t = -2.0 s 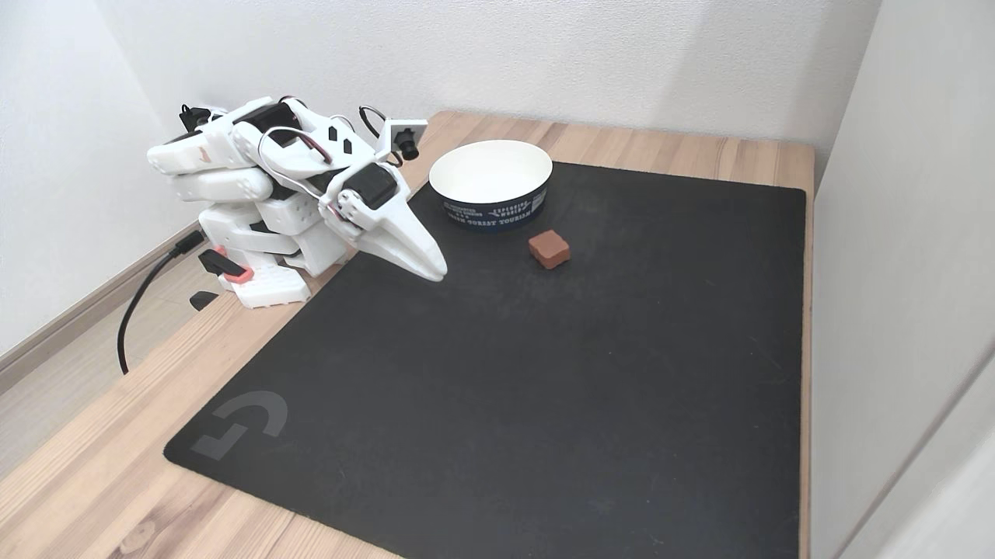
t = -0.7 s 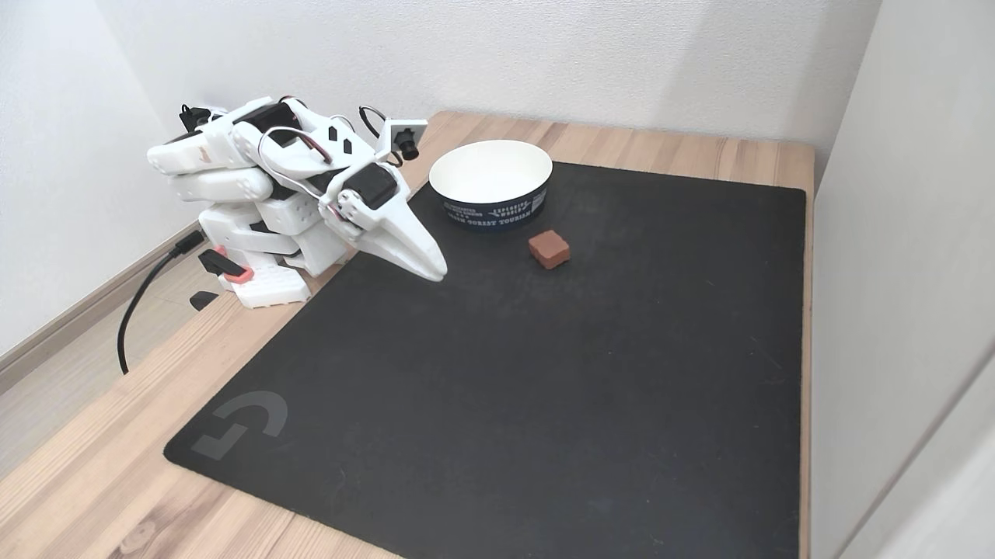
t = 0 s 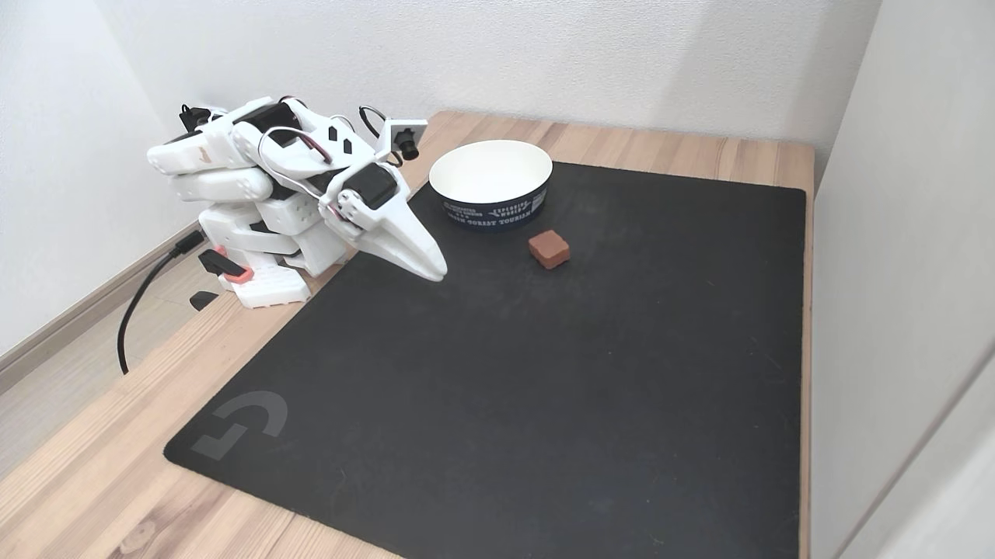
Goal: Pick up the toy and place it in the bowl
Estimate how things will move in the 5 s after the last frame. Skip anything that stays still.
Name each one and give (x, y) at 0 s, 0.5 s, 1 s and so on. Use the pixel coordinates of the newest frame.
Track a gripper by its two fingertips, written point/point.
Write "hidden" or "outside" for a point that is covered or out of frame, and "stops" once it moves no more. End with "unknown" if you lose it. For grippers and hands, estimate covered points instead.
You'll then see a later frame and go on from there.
gripper: (444, 280)/(444, 280) (444, 280)/(444, 280) (444, 280)/(444, 280) (444, 280)/(444, 280) (444, 280)/(444, 280) (457, 238)/(458, 237) (513, 199)/(513, 199) (541, 204)/(541, 204) (554, 227)/(554, 227) stops

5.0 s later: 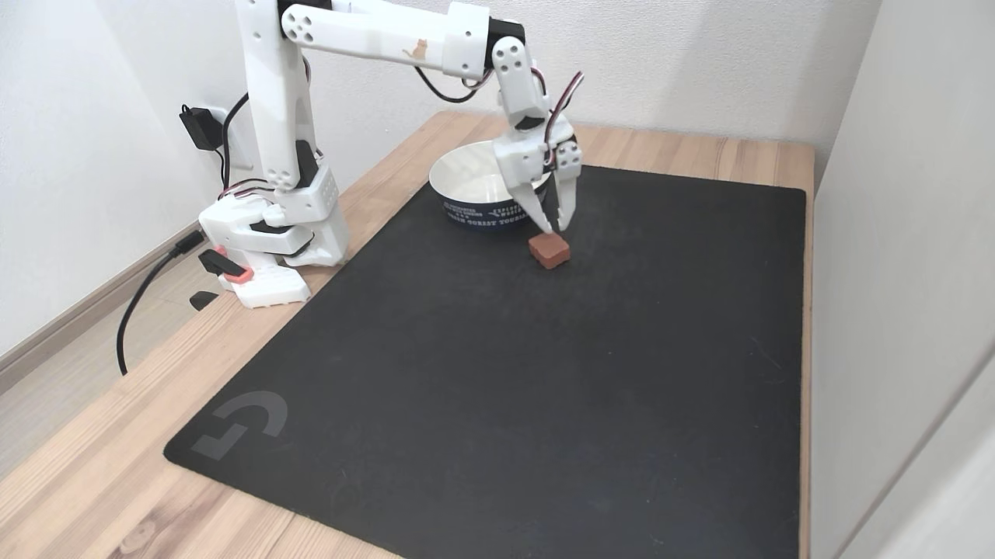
brown toy block: (549, 248) (549, 248) (549, 248) (549, 248) (549, 248) (549, 249) (547, 250) (545, 251) (554, 212) (551, 161) (514, 162)
gripper: (554, 231)/(554, 231) (545, 234)/(545, 234) (524, 232)/(572, 215) (521, 235)/(571, 217) (518, 256)/(567, 241) (516, 268)/(563, 255) (527, 269)/(548, 262) (528, 267)/(536, 265) (546, 225)/(553, 222) (545, 167)/(552, 162) (501, 167)/(507, 163)

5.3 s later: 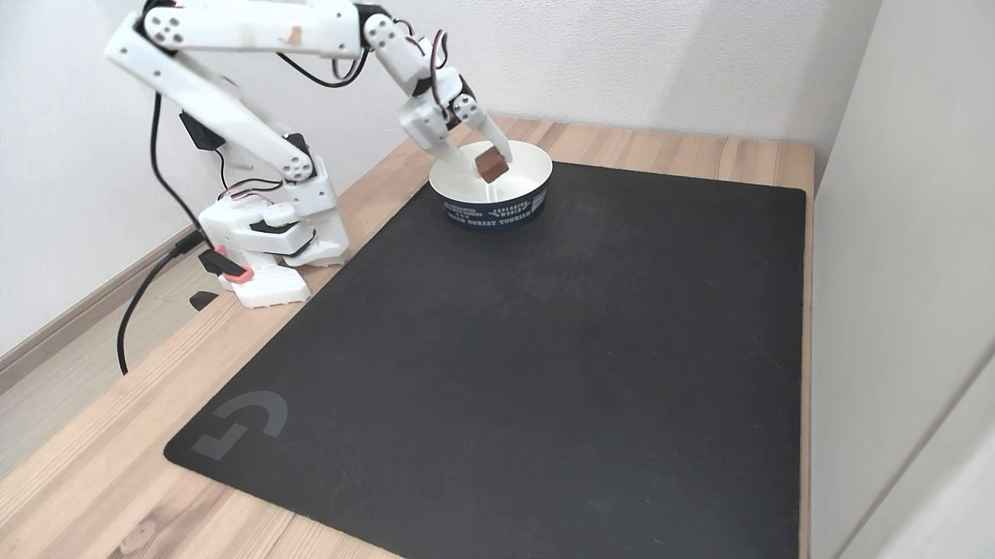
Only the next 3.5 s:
brown toy block: (491, 163) (521, 189) (513, 191) stops
gripper: (486, 174)/(492, 170) (484, 175)/(508, 158) (512, 138)/(513, 137) (468, 181)/(469, 180) (455, 232)/(455, 231) (458, 260)/(458, 260) (445, 278)/(445, 278) (445, 278)/(445, 278)

